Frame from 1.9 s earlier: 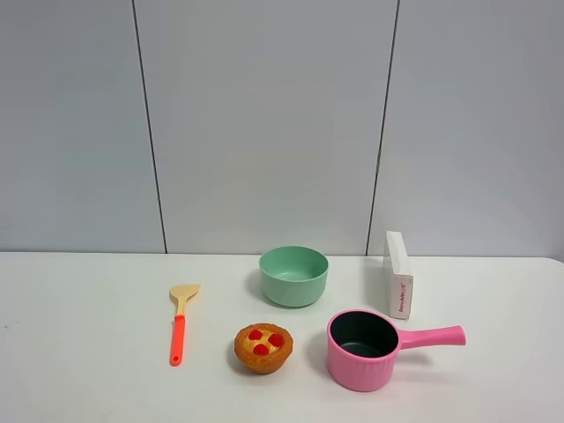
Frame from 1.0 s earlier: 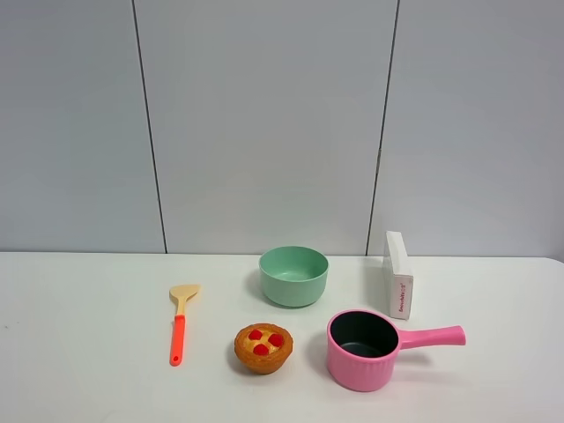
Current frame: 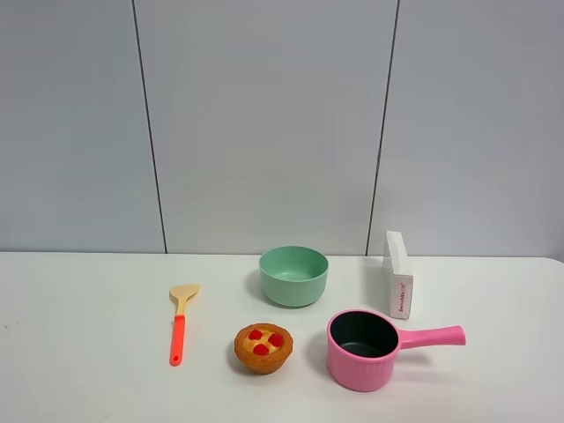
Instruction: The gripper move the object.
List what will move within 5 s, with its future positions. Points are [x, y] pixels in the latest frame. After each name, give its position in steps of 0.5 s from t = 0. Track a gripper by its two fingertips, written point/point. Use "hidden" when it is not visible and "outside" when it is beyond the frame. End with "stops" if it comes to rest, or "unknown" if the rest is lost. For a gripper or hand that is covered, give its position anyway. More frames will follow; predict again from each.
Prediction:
pink saucepan: [377, 349] [377, 349] [377, 349] [377, 349] [377, 349] [377, 349] [377, 348] [378, 345] [357, 275] [322, 171] [258, 175]
black robot gripper: outside outside [454, 257]/[439, 241] [435, 339]/[424, 325] [427, 361]/[419, 337] [420, 383]/[414, 350] [416, 390]/[414, 362] [413, 389]/[414, 371] [387, 310]/[387, 297] [348, 191]/[343, 182] [273, 197]/[275, 190]

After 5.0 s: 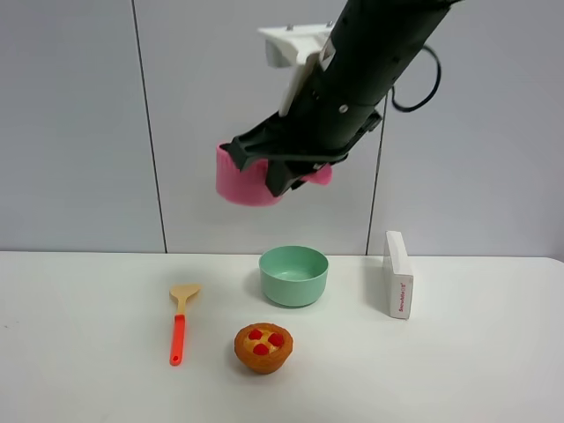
pink saucepan: [260, 174] [237, 192] [214, 210] [214, 235] [218, 250] [216, 258] stops
black robot gripper: [275, 196]/[278, 189] [245, 213]/[251, 207] [216, 229]/[225, 226] [213, 254]/[223, 251] [216, 269]/[227, 267] [209, 275]/[235, 272] [200, 258]/[250, 251] [214, 141]/[272, 121] [254, 90]/[320, 67] [300, 63]/[370, 40] [357, 234]/[348, 216]

